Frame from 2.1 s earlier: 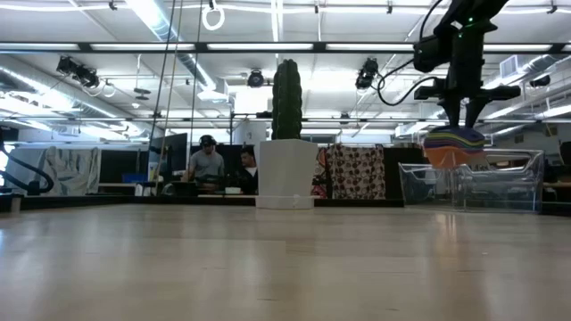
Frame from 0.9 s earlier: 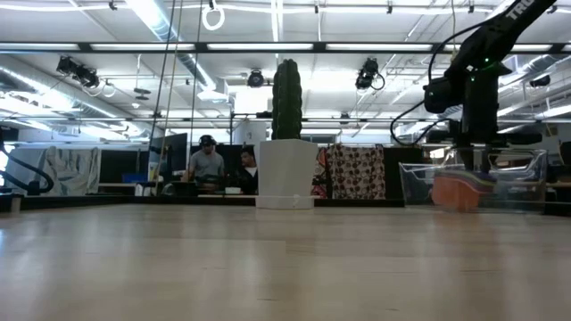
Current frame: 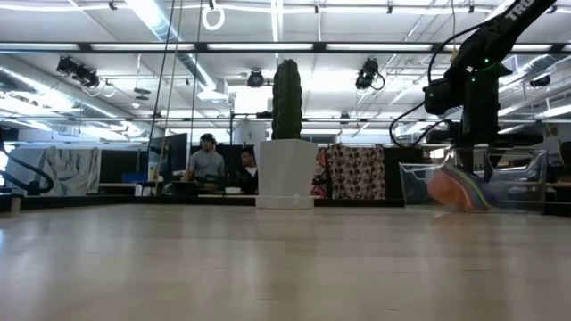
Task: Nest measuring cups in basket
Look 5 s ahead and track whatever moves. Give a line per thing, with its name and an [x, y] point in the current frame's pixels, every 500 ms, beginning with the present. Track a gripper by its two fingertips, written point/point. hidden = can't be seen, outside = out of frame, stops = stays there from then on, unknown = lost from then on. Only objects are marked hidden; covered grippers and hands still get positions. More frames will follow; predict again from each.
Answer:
robot's left gripper: outside outside outside outside outside [273, 33]/[276, 23] [284, 47]/[286, 38] [283, 49]/[286, 40] [282, 54]/[285, 46] [281, 56]/[284, 47] [274, 66]/[277, 58]
robot's right gripper: [470, 182]/[484, 182] [468, 176]/[482, 177] [465, 156]/[478, 158] [451, 91]/[461, 97] [454, 44]/[461, 54] [444, 59]/[450, 67] [429, 100]/[430, 101] [438, 138]/[439, 138] [445, 161]/[445, 161] [441, 165]/[442, 165] [431, 120]/[432, 120]

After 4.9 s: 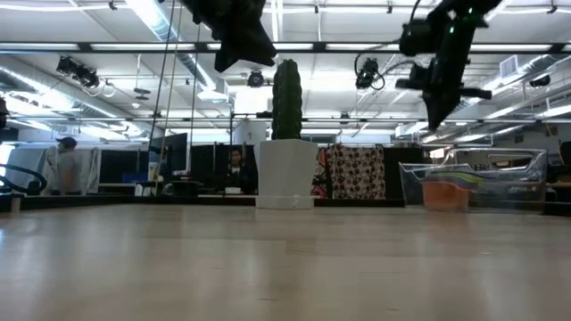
robot's left gripper: [276, 63]/[279, 55] [269, 70]/[272, 63] [268, 67]/[271, 59] [240, 30]/[240, 29] outside outside [111, 0]/outside [125, 13]/[125, 12] [148, 27]/[148, 27] [150, 54]/[150, 54] [144, 62]/[144, 62]
robot's right gripper: [430, 133]/[431, 133] [424, 96]/[424, 96] [427, 96]/[428, 96] [422, 38]/[422, 39] [453, 4]/[453, 5] [451, 19]/[451, 19] [433, 41]/[433, 41] [444, 45]/[443, 45] [434, 72]/[434, 72] [431, 95]/[431, 96] [431, 112]/[431, 112]

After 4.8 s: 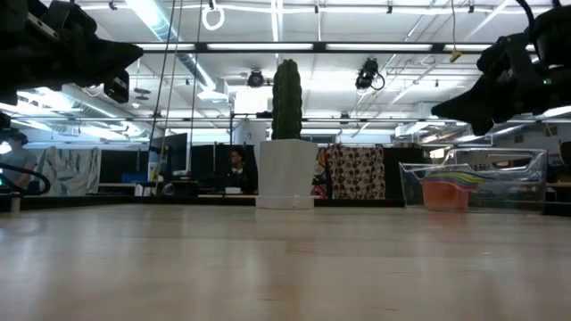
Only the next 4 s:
robot's left gripper: [144, 52]/[144, 51] [142, 64]/[141, 64] [146, 68]/[145, 67] [146, 68]/[145, 66] [146, 68]/[145, 66] [146, 68]/[145, 66] [144, 66]/[143, 64] stops

